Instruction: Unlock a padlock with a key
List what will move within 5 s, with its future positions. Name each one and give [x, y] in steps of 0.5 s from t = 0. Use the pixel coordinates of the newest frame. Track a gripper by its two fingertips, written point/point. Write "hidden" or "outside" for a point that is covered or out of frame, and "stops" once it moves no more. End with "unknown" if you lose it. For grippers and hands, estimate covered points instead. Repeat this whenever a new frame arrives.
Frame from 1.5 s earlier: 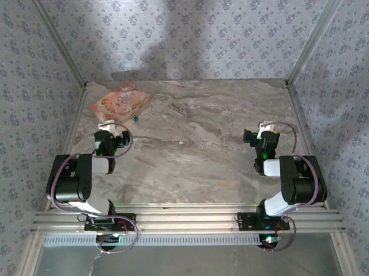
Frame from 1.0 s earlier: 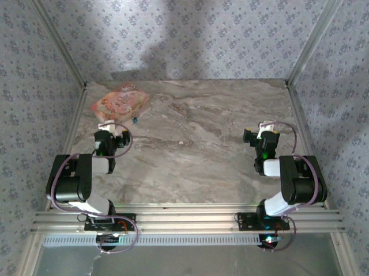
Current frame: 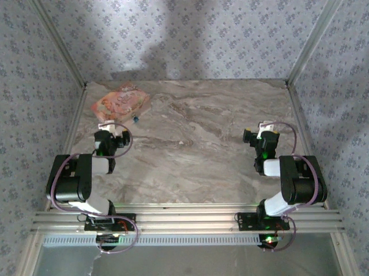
pink illustrated box: [122, 104] [124, 105] [126, 106] [130, 109] [141, 123] [144, 129] [153, 124] [159, 122] stops
small blue padlock: [135, 119] [137, 118] [139, 118] [141, 121] [146, 140] [145, 149] [155, 143] [162, 140] stops
robot's left gripper: [104, 132]/[124, 130] [90, 125]/[109, 117] [99, 125]/[106, 114] [121, 128]/[127, 119] [130, 143]/[139, 136] [112, 150]/[122, 141] [121, 139]/[131, 131] [136, 136]/[146, 130] [132, 136]/[143, 130] [126, 136]/[138, 131] [127, 149]/[139, 144]
robot's right gripper: [250, 129]/[270, 131] [253, 115]/[273, 119] [238, 115]/[256, 121] [236, 118]/[255, 124] [234, 117]/[252, 123] [197, 114]/[212, 117] [168, 123]/[176, 125] [179, 117]/[187, 120] [191, 108]/[202, 112] [197, 120]/[204, 122] [192, 124]/[199, 125]

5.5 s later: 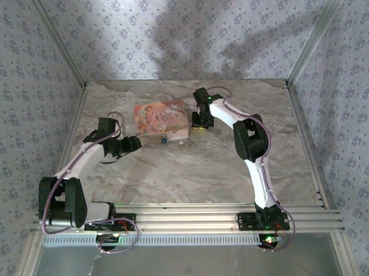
pink illustrated box: [162, 121] [162, 121] [164, 120] [171, 116] stops
small blue padlock: [164, 139] [164, 139] [166, 138] [174, 132] stops
robot's left gripper: [128, 152]/[139, 146] [131, 157]/[142, 152] [139, 152]/[148, 148] [157, 138]/[165, 136] [155, 128]/[163, 123] [174, 125]/[175, 118] [176, 120]/[176, 111] [179, 120]/[179, 109] [181, 118]/[181, 111] [175, 117]/[175, 116] [170, 106]/[170, 106]
robot's right gripper: [195, 126]/[200, 126] [203, 128]/[203, 128] [213, 121]/[213, 121] [219, 114]/[219, 114] [200, 111]/[200, 111] [188, 111]/[188, 111] [181, 113]/[181, 113] [180, 113]/[180, 113] [180, 117]/[180, 117] [178, 120]/[183, 120] [191, 105]/[197, 106]

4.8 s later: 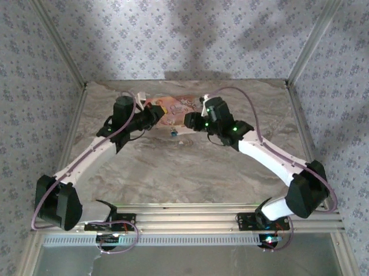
small silver keys: hidden [176, 113] [179, 112] [182, 111] [184, 112] [184, 114] [180, 118] [180, 117] [183, 113] [182, 114] [177, 117]
robot's left gripper: [166, 111]/[166, 111] [175, 111]/[175, 111] [175, 111]/[175, 111] [178, 109]/[178, 109] [182, 110]/[182, 110] [181, 113]/[183, 112] [180, 113]/[181, 112] [179, 117]/[179, 117] stops
robot's right gripper: [185, 117]/[192, 118] [191, 99]/[196, 100] [179, 120]/[184, 120] [178, 121]/[183, 119] [175, 117]/[179, 116] [178, 119]/[178, 119] [179, 119]/[179, 119] [179, 123]/[183, 121] [191, 106]/[197, 105] [181, 113]/[185, 113] [179, 115]/[182, 115]

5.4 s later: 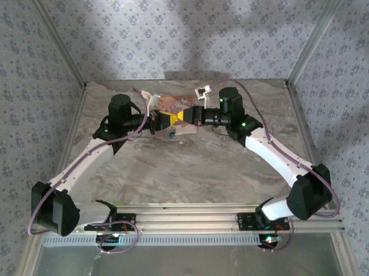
robot's right gripper: [178, 114]/[178, 114] [181, 114]/[181, 114] [185, 111]/[185, 111] [185, 114]/[185, 114] [184, 115]/[184, 115] [186, 112]/[188, 111] [182, 111]/[185, 111] [182, 116]/[186, 117] [185, 121]/[189, 123] [182, 113]/[185, 114] [181, 111]/[182, 111]

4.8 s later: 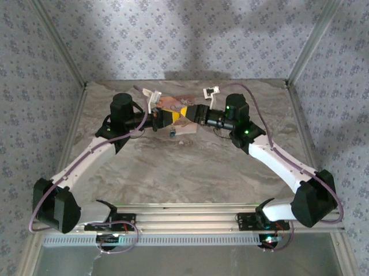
small silver keys: [180, 116] [180, 116] [180, 119] [181, 123] [182, 127] [180, 124] [178, 122] [179, 121] [177, 122] [178, 122] [175, 120]
robot's left gripper: [178, 114]/[178, 114] [178, 115]/[178, 115] [177, 116]/[178, 116] [166, 121]/[170, 122] [172, 120]/[173, 121] [174, 118]/[175, 119] [176, 119]/[176, 120] [176, 120]/[176, 120] [171, 119]/[172, 119] [177, 121]/[177, 122] [174, 120]/[174, 120]
robot's right gripper: [181, 110]/[183, 111] [181, 111]/[181, 111] [181, 113]/[181, 113] [175, 124]/[175, 124] [182, 120]/[182, 120] [180, 115]/[180, 115] stops

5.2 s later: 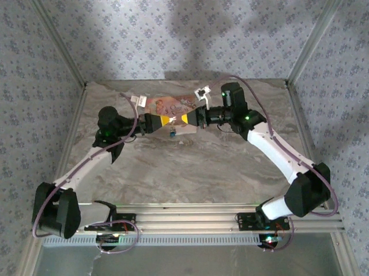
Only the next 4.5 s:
small silver keys: [172, 119] [173, 119] [173, 119] [173, 119] [173, 120] [175, 122] [184, 128] [184, 124] stops
robot's left gripper: [169, 118]/[169, 118] [170, 120]/[170, 120] [170, 118]/[170, 118] [170, 118]/[170, 118] [170, 119]/[170, 119] [169, 122]/[171, 123] [165, 124]/[169, 125] [179, 121]/[180, 121] [181, 120]/[182, 120] [182, 121]/[182, 121]
robot's right gripper: [182, 117]/[182, 117] [180, 115]/[181, 114] [174, 112]/[175, 112] [173, 113]/[175, 114] [174, 114]/[174, 114] [174, 118]/[174, 118] [185, 121]/[185, 121] [186, 115]/[186, 115] stops

